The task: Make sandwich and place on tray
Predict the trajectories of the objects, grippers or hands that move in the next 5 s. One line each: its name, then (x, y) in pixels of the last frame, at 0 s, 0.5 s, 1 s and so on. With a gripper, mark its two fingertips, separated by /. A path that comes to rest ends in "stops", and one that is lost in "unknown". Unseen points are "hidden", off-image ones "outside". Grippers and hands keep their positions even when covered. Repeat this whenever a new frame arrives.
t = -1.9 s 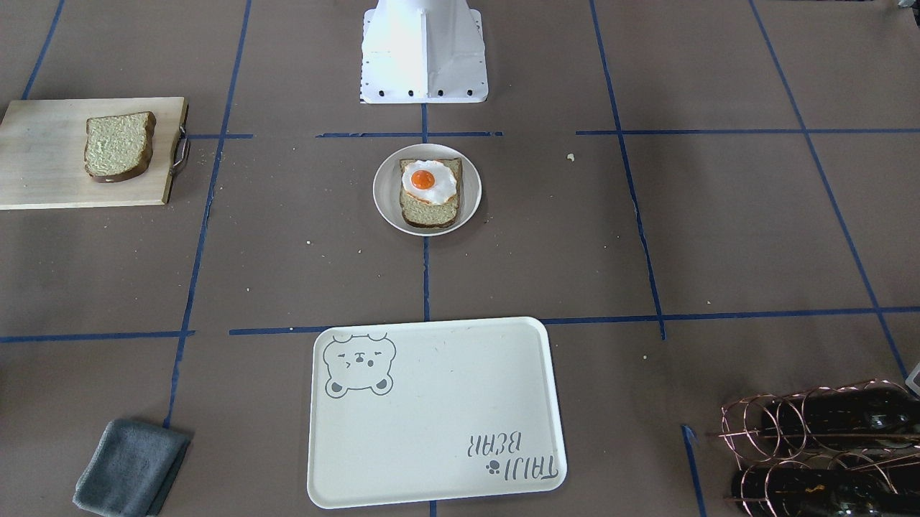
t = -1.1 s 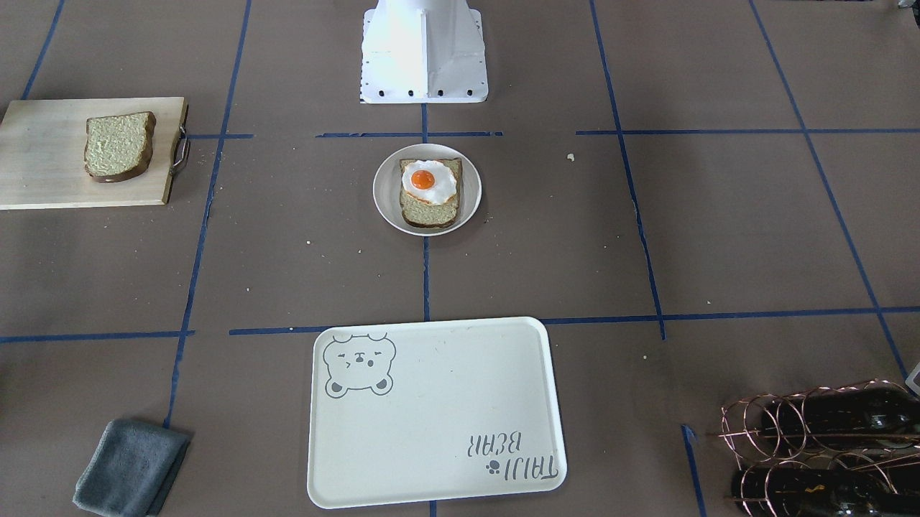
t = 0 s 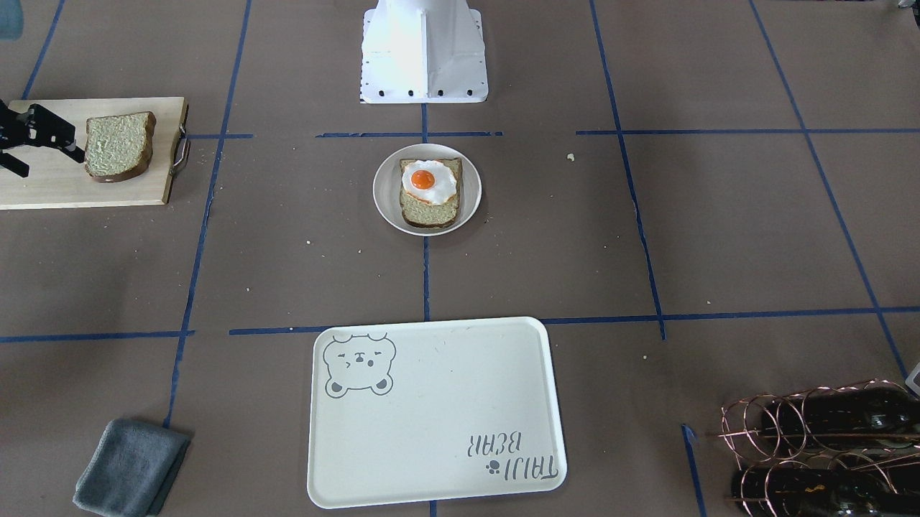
plain bread slice: (119, 145) (119, 145) (119, 145) (119, 145) (119, 145) (127, 142) (140, 137) (179, 136) (234, 144) (320, 162) (406, 181)
robot's right gripper: (77, 162)/(25, 175) (101, 146)/(53, 159) (100, 157)/(62, 167) (107, 156)/(74, 163) (112, 154)/(84, 159) (105, 153)/(100, 154) (113, 147)/(109, 148) (135, 137)/(133, 138) (209, 157)/(207, 158) (324, 198)/(322, 199) (393, 192)/(391, 193)

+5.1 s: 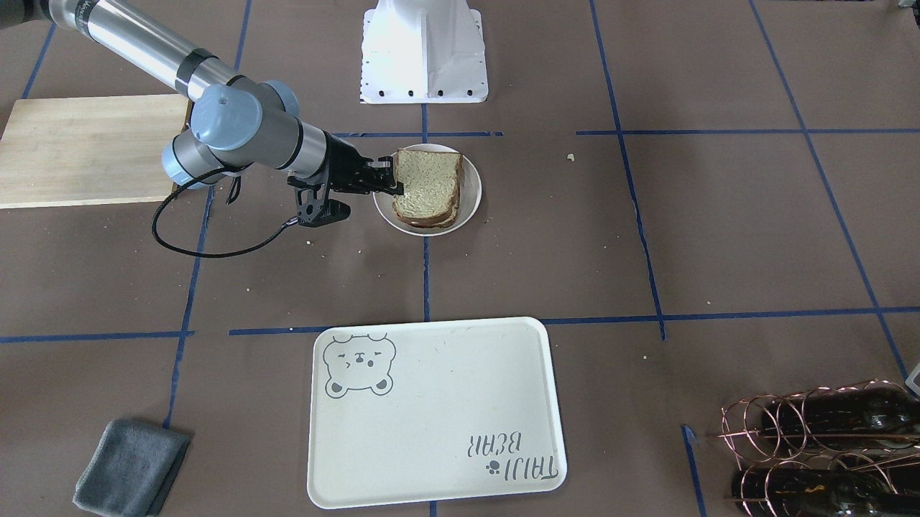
robot's left gripper: outside outside outside outside outside/(885, 148) (755, 186)/(714, 170) (583, 185)/(542, 179) (524, 183)/(494, 182) (493, 175)/(472, 176) (485, 173)/(468, 175) (481, 174)/(469, 175)
robot's right gripper: (399, 191)/(396, 192) (410, 191)/(408, 192) (408, 188)/(406, 189) (407, 186)/(404, 187) (408, 191)/(379, 199) (340, 223)/(303, 232) (253, 252)/(214, 264) (187, 273)/(143, 290) (156, 283)/(108, 302) (154, 279)/(106, 298) (153, 268)/(105, 288)

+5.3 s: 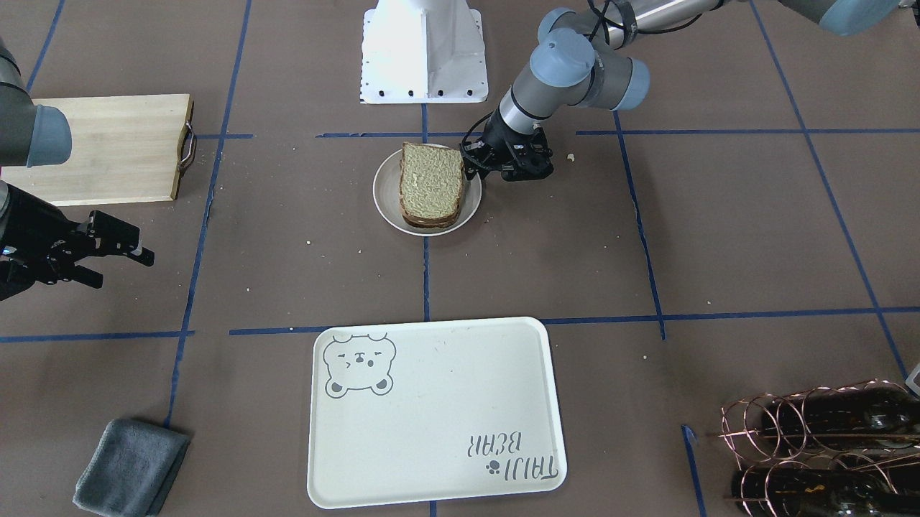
plain bread slice: (431, 181) (432, 180) (430, 187) (425, 225) (430, 294) (434, 354) (436, 392) stops
round white plate: (427, 190) (428, 189) (425, 195) (421, 231) (425, 299) (429, 360) (430, 398) stops
bread slice with egg topping: (430, 192) (431, 192) (428, 197) (422, 232) (426, 299) (428, 359) (429, 396) stops
robot's left gripper: (479, 176)/(467, 177) (477, 179)/(469, 179) (469, 178)/(467, 178) (462, 198)/(460, 199) (462, 279)/(461, 280) (460, 334)/(459, 336) (462, 347)/(460, 349) (472, 339)/(463, 347) (557, 287)/(545, 292) (759, 253)/(742, 252) outside
robot's right gripper: (152, 262)/(104, 282) (151, 260)/(104, 281) (150, 260)/(103, 281) (148, 260)/(100, 281) (147, 255)/(99, 276) (145, 235)/(99, 256) (151, 229)/(105, 251) (153, 229)/(107, 251) (148, 237)/(99, 256) (87, 240)/(28, 256) outside

